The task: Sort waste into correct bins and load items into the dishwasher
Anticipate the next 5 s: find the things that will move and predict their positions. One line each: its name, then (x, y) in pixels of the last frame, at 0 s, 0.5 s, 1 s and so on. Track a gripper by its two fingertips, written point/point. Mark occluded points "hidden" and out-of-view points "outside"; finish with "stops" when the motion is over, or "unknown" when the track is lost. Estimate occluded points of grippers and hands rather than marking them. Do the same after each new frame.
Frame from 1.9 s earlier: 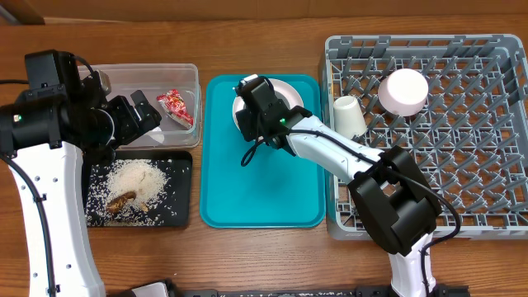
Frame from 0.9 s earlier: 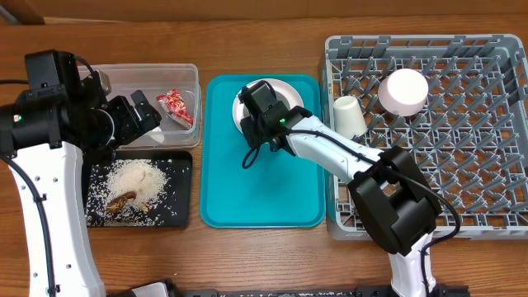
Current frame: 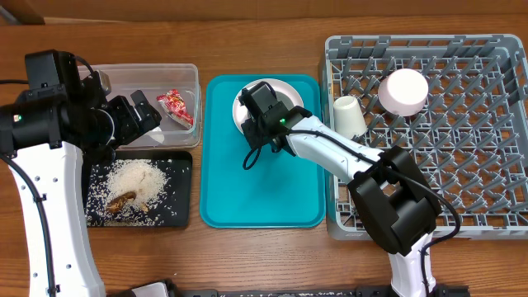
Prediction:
grey bowl: (269, 111) (277, 112) (284, 113) (322, 135) (354, 155) (369, 164) (372, 162) (375, 161) (380, 164) (385, 169) (391, 173)
robot's right gripper: (254, 128)/(260, 126) (256, 123)/(256, 123) (258, 114)/(258, 114) (318, 135)/(318, 135) (356, 142)/(356, 142) (375, 153)/(375, 154) (376, 152)/(376, 152) (378, 148)/(378, 148) (393, 144)/(396, 149) (433, 125)/(441, 132) (380, 127)/(391, 131)

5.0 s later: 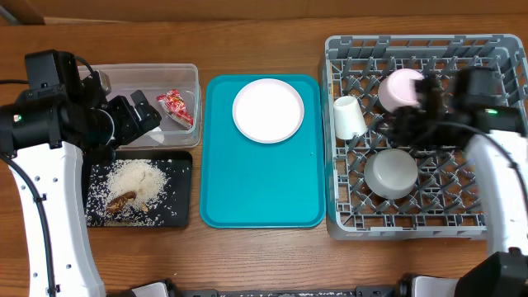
pale pink plate: (268, 111) (268, 111) (268, 111) (268, 111) (268, 111) (269, 111) (269, 117) (266, 129) (255, 144) stops
robot's right gripper: (373, 127)/(383, 130) (281, 133)/(316, 127) (253, 136)/(273, 131) (293, 100)/(303, 100) (290, 101)/(300, 100) (289, 111)/(300, 109) (284, 119)/(298, 115) (259, 170)/(271, 156) (254, 161)/(268, 148) (280, 114)/(288, 112) (277, 129)/(289, 126)

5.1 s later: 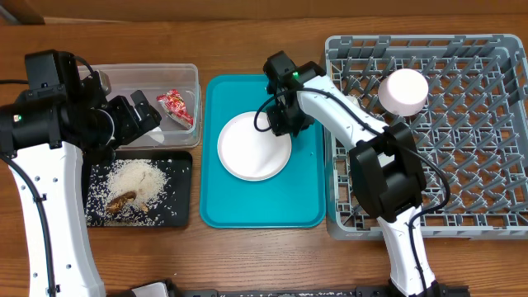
pale pink plate: (254, 146) (254, 143) (280, 121) (390, 90) (520, 104) (462, 109) (453, 110) (452, 111) (451, 113) (450, 117) (450, 121)
robot's right gripper: (278, 133)/(290, 130) (287, 139)/(287, 139) (312, 112)/(312, 112) (445, 83)/(445, 83) outside (509, 120)/(509, 120) (499, 112)/(499, 112) (499, 111)/(499, 111) (499, 108)/(499, 108) (499, 111)/(499, 111) (453, 116)/(480, 115)

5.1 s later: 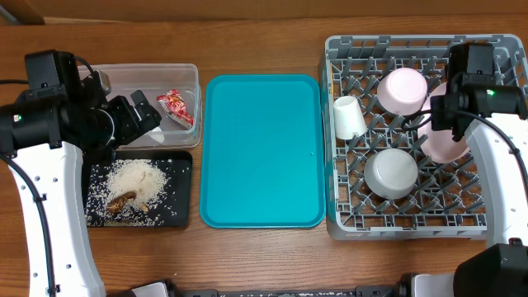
robot's right gripper: (446, 116)/(482, 114) (402, 87)/(447, 85) (369, 83)/(404, 79) (367, 83)/(402, 79) (389, 76)/(435, 60) (432, 164)/(509, 129) (396, 170)/(449, 153) (390, 161)/(432, 157) (387, 163)/(424, 167) (384, 165)/(427, 166) (380, 168)/(426, 164)

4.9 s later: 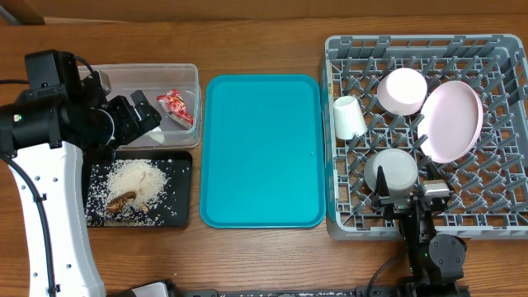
robot's left gripper: (122, 142)/(160, 116) (122, 142)/(160, 116) (122, 142)/(160, 116) (121, 143)/(161, 118) (143, 185)/(185, 171) (150, 157)/(189, 154) (163, 164)/(202, 168) (155, 175)/(195, 175) (149, 173)/(194, 176) stops

